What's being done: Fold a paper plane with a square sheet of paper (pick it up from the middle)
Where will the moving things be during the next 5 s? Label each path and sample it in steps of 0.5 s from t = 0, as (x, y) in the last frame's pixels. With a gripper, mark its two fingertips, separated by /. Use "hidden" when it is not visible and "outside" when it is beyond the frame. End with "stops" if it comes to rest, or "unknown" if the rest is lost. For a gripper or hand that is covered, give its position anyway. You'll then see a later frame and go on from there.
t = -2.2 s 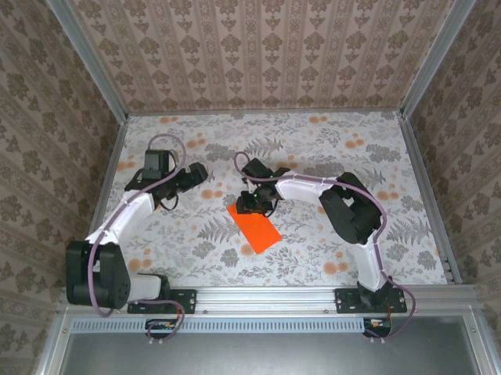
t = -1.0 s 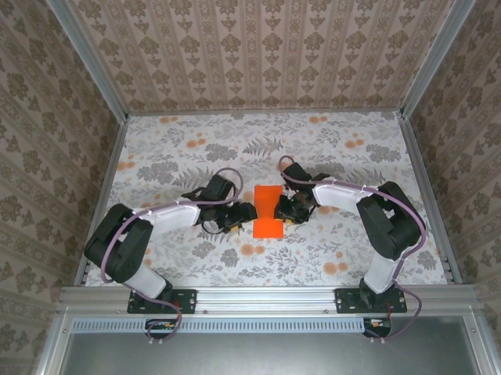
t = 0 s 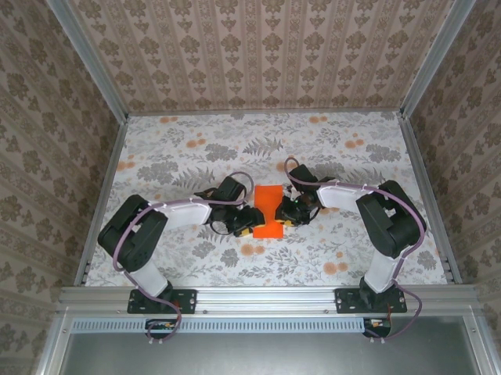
robot's left gripper: (252, 231)/(263, 225) (255, 231)/(269, 225) (258, 228)/(268, 224) (229, 215)/(242, 207) (197, 219)/(216, 203) stops
robot's right gripper: (277, 221)/(282, 223) (277, 221)/(282, 223) (277, 221)/(282, 223) (265, 216)/(276, 216) (253, 234)/(273, 224) (254, 235)/(274, 225) (255, 234)/(275, 226) (259, 232)/(275, 226) stops

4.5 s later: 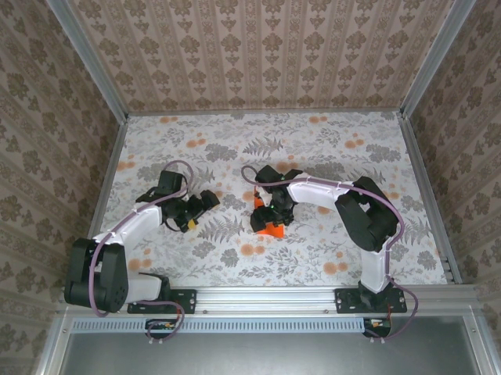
orange folded paper: (268, 211) (268, 211) (268, 211) (268, 211) (268, 211) (269, 211) (269, 210) (265, 209) (256, 209) stops
robot's left gripper: (197, 222)/(216, 205) (198, 221)/(217, 205) (198, 221)/(217, 205) (206, 219)/(224, 205) (245, 213)/(257, 204) (257, 208)/(263, 204) (262, 204)/(262, 204) (253, 203)/(253, 203) (249, 202)/(249, 201) (247, 215)/(254, 210) (249, 221)/(253, 218)
robot's right gripper: (258, 230)/(276, 226) (258, 230)/(276, 226) (258, 229)/(276, 226) (260, 228)/(276, 226) (261, 227)/(275, 226) (261, 227)/(275, 226) (263, 217)/(278, 216) (269, 204)/(279, 207) (263, 209)/(268, 211) stops

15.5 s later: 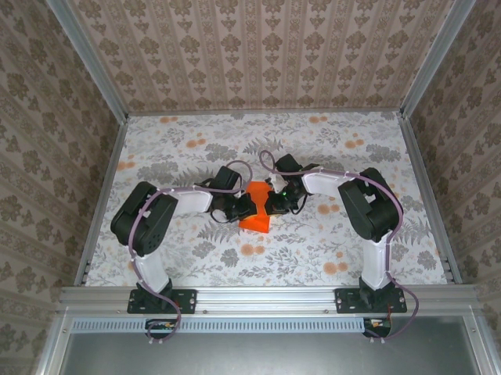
robot's left gripper: (255, 215)/(256, 214) (245, 209)/(246, 209) (247, 202)/(248, 201) (249, 209)/(250, 208) (241, 202)/(242, 201) (254, 212)/(254, 212) stops
robot's right gripper: (267, 214)/(269, 214) (268, 214)/(269, 214) (269, 214)/(269, 214) (269, 214)/(269, 214) (269, 214)/(269, 214) (269, 214)/(270, 214) (269, 214)/(270, 214) (265, 211)/(266, 211) (261, 220)/(261, 220) stops

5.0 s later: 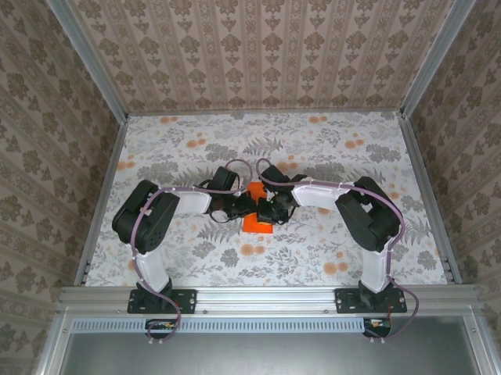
robot's left gripper: (256, 212)/(256, 212) (256, 212)/(256, 212) (256, 212)/(256, 212) (256, 212)/(256, 212) (256, 212)/(256, 212) (255, 212)/(256, 212) (256, 212)/(256, 212) (256, 212)/(256, 212) (256, 212)/(256, 212) (256, 211)/(257, 211) (239, 200)/(252, 193)
robot's right gripper: (260, 222)/(261, 222) (263, 223)/(263, 223) (272, 228)/(272, 228) (272, 223)/(272, 223) (261, 223)/(262, 223) (266, 226)/(266, 226) (278, 233)/(279, 233) (260, 220)/(260, 220) (262, 223)/(262, 224) (277, 221)/(279, 222) (267, 201)/(275, 203)

